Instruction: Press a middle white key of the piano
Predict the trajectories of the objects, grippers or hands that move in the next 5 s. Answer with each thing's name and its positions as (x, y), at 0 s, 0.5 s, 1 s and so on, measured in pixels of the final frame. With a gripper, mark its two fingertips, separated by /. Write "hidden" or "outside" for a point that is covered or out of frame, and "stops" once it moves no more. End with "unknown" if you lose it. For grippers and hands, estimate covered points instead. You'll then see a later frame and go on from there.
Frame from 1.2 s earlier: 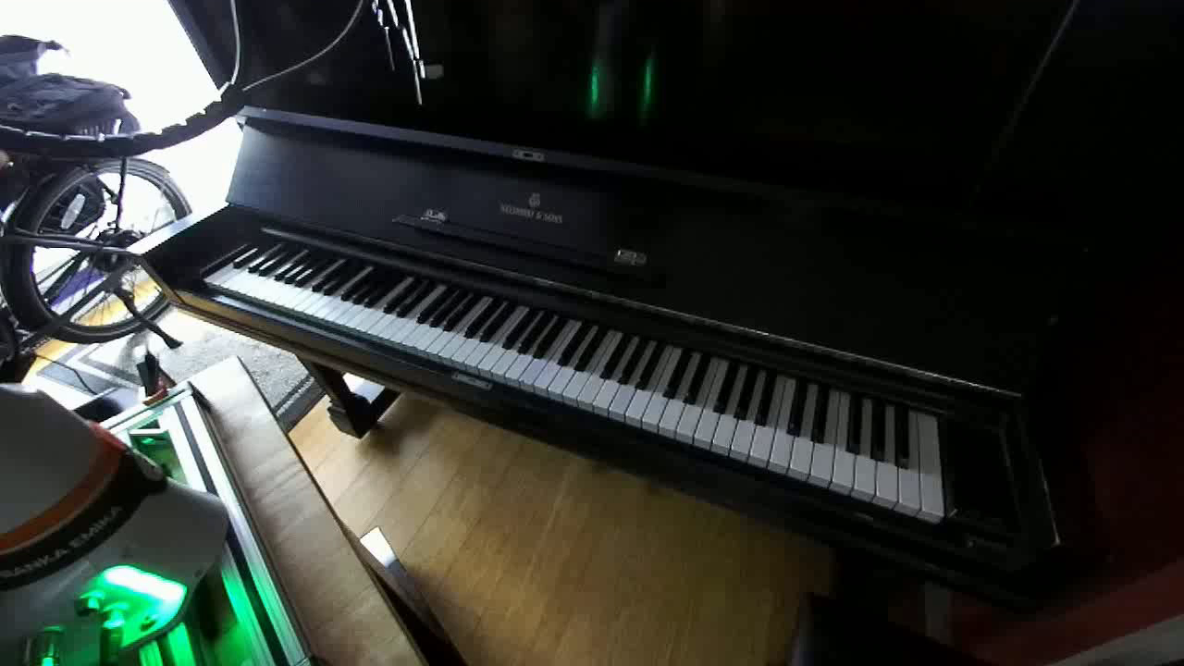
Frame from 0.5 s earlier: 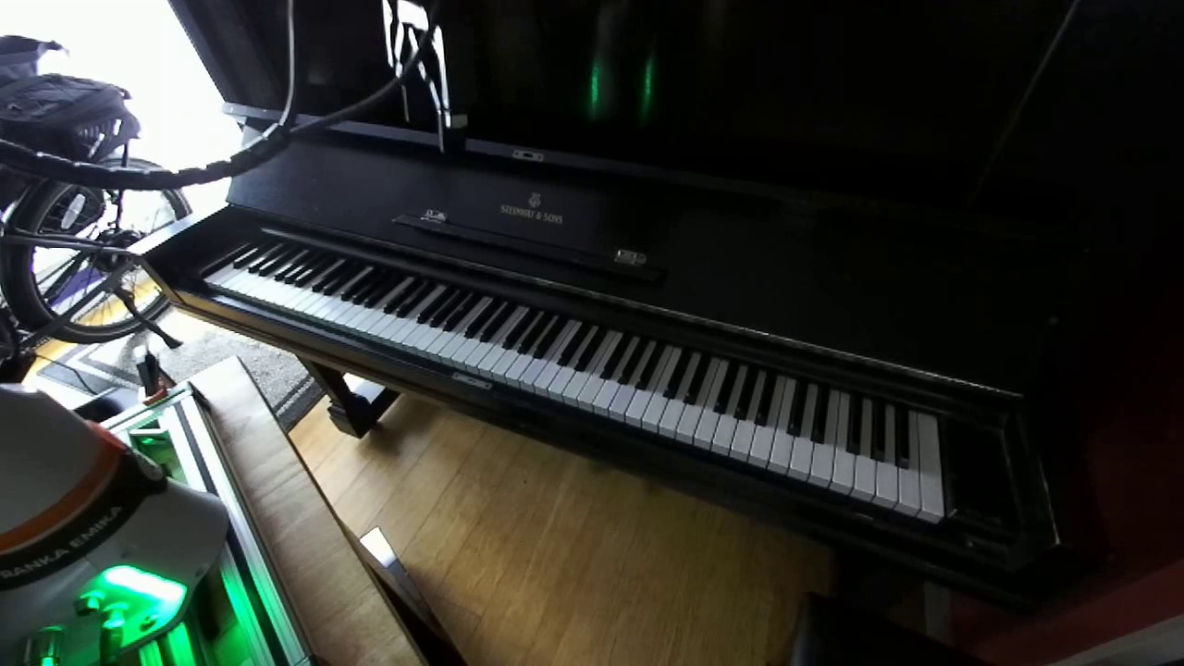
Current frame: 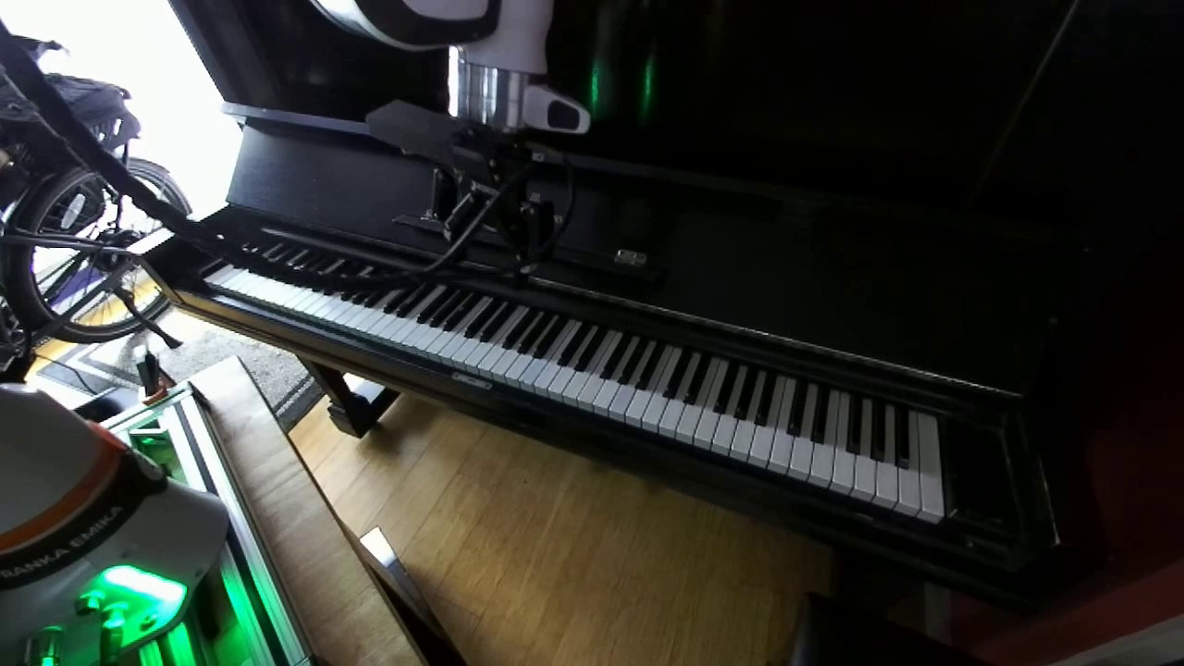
black robot gripper: (451, 253)/(520, 276) (475, 289)/(536, 309) (498, 324)/(551, 342) (521, 358)/(567, 374) (543, 368)/(577, 379) (565, 378)/(588, 385) (582, 386)/(595, 390) (586, 392)/(594, 394) stops

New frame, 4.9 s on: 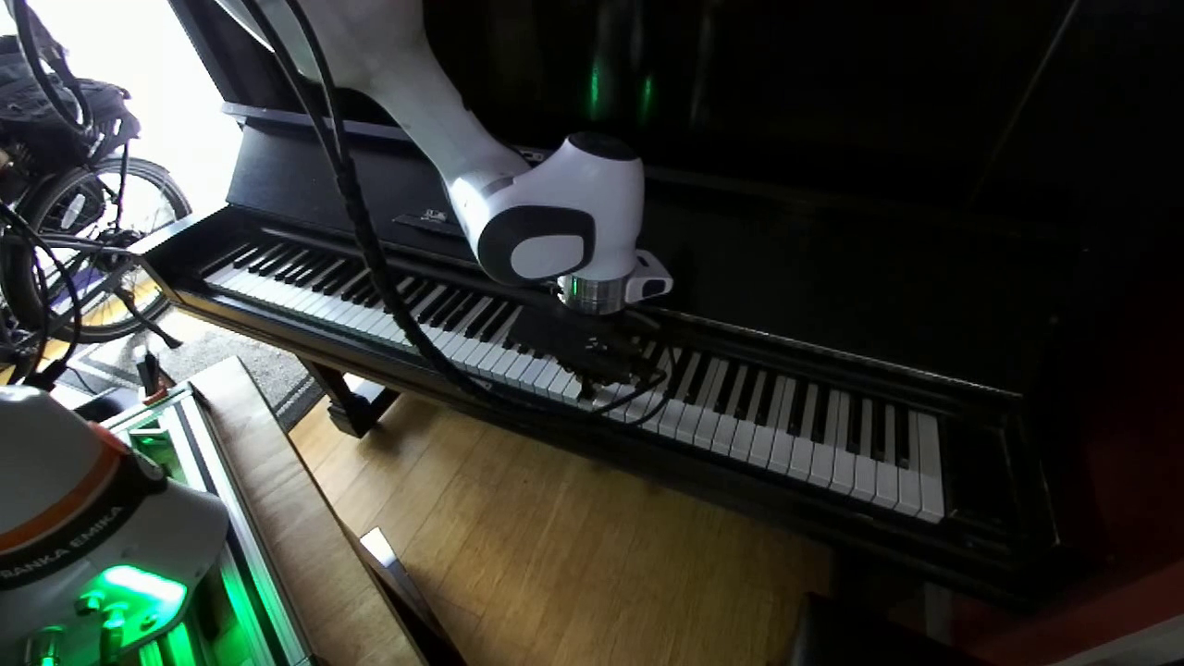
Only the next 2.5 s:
black robot gripper: (585, 401)/(592, 403) (585, 386)/(604, 392) (586, 371)/(616, 380) (582, 342)/(627, 354) (569, 286)/(634, 300) (561, 246)/(631, 255)

